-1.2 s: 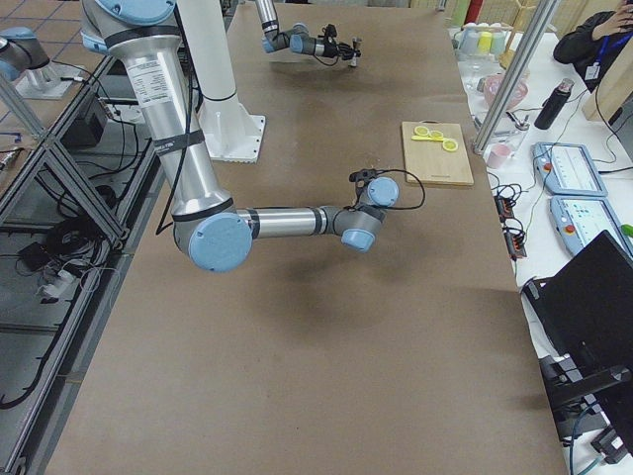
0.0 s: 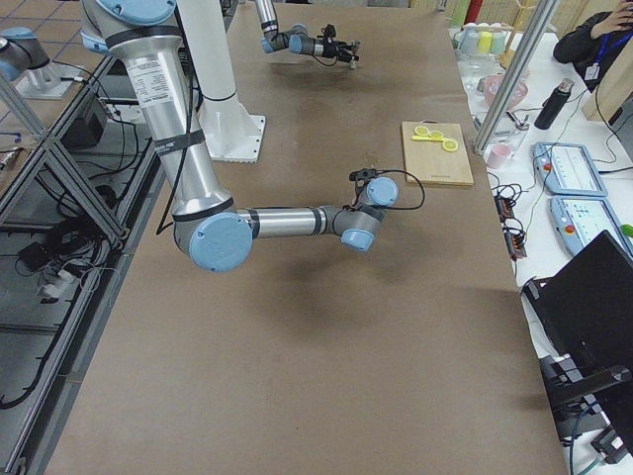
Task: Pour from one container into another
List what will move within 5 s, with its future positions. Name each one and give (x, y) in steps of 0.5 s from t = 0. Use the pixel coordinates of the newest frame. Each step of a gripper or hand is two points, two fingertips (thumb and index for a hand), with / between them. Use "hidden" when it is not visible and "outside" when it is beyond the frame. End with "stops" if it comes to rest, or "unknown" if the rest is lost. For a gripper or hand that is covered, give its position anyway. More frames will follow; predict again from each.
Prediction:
robot's left gripper: (354, 46)/(357, 55) (348, 36)/(351, 46) (345, 30)/(347, 40) (342, 38)/(344, 48) (341, 48)/(340, 61) (350, 53)/(349, 64) (365, 41)/(370, 49) (376, 28)/(384, 34) (374, 19)/(385, 24) (362, 16)/(374, 20) (355, 12)/(363, 17)
robot's right gripper: (353, 212)/(366, 210) (350, 212)/(368, 208) (348, 211)/(371, 206) (351, 198)/(375, 194) (362, 188)/(388, 188) (407, 204)/(434, 212) (437, 231)/(463, 247) (431, 243)/(454, 266) (422, 266)/(434, 298) (394, 295)/(399, 331) (381, 306)/(385, 343)

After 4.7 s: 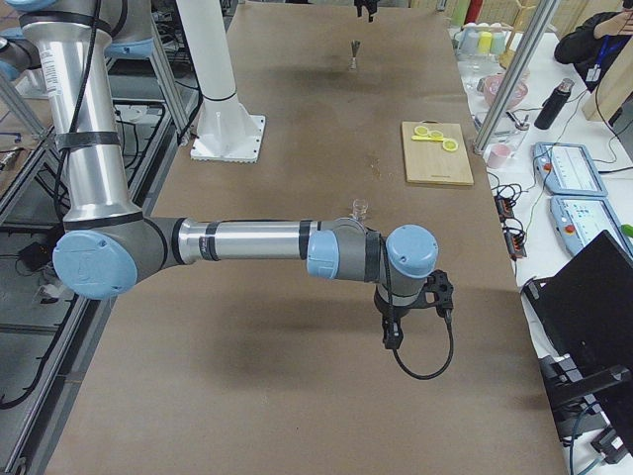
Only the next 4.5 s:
hand on the left: (629, 17)/(631, 11) (628, 21)/(631, 15) (626, 25)/(631, 19) stops
robot's left gripper: (357, 14)/(368, 19) (356, 10)/(360, 16) outside/(354, 4) outside outside outside outside stops

